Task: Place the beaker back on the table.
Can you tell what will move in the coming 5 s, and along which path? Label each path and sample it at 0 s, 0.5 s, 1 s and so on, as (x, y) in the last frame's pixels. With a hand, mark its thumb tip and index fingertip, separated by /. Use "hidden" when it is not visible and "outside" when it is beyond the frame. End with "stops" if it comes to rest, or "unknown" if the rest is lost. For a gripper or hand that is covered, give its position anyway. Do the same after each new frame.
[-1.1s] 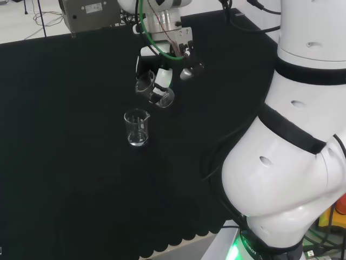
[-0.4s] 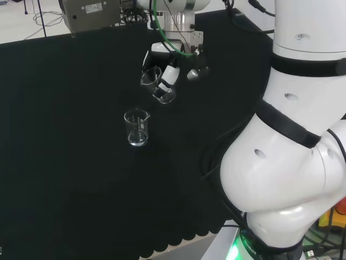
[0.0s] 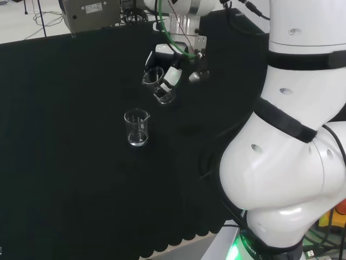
clear glass beaker: (159, 85) (156, 85) (156, 87) (155, 89) (154, 91) stops
white and black robot hand: (158, 94)/(146, 73) (155, 94)/(145, 73) (155, 94)/(145, 75) (154, 96)/(144, 78) (152, 97)/(144, 80) (152, 99)/(144, 81) (152, 99)/(145, 80) (152, 98)/(144, 77) (152, 97)/(142, 74) (150, 93)/(139, 66) (152, 86)/(140, 56)

